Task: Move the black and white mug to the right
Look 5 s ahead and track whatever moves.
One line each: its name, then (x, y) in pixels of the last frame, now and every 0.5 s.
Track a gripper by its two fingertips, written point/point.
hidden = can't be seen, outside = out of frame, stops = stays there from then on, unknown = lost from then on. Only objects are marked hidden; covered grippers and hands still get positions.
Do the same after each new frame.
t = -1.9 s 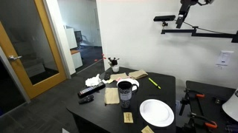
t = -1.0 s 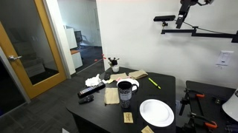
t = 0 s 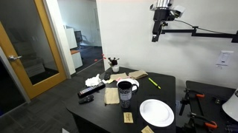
gripper: (155, 41)/(153, 42) (143, 49)/(140, 52) (136, 57)/(133, 61) (133, 64)/(131, 69) (130, 68)/(129, 74) (128, 72)/(128, 79) (128, 75)/(128, 81) (128, 75)/(128, 82) (128, 76)/(129, 83) (127, 78)/(127, 86) (126, 83)/(126, 88)

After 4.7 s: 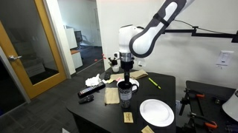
black and white mug: (126, 94) (126, 94) (126, 94) (126, 93) (127, 92) (132, 89) (139, 87) (144, 85) (146, 84) (145, 82) (144, 81)
gripper: (127, 80)/(127, 87) (126, 85)/(126, 89) (125, 88)/(125, 88) (126, 87)/(126, 88) (128, 85)/(128, 86) (133, 83)/(133, 84) (142, 81)/(141, 82) (148, 80)/(148, 80) (149, 79)/(149, 79) (149, 77)/(148, 78) (148, 76)/(147, 77)

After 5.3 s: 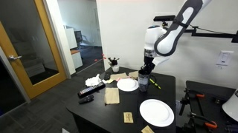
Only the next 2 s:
gripper: (149, 75)/(145, 77) (149, 71)/(142, 75) (152, 64)/(144, 68) (154, 57)/(146, 61) (156, 50)/(149, 55)

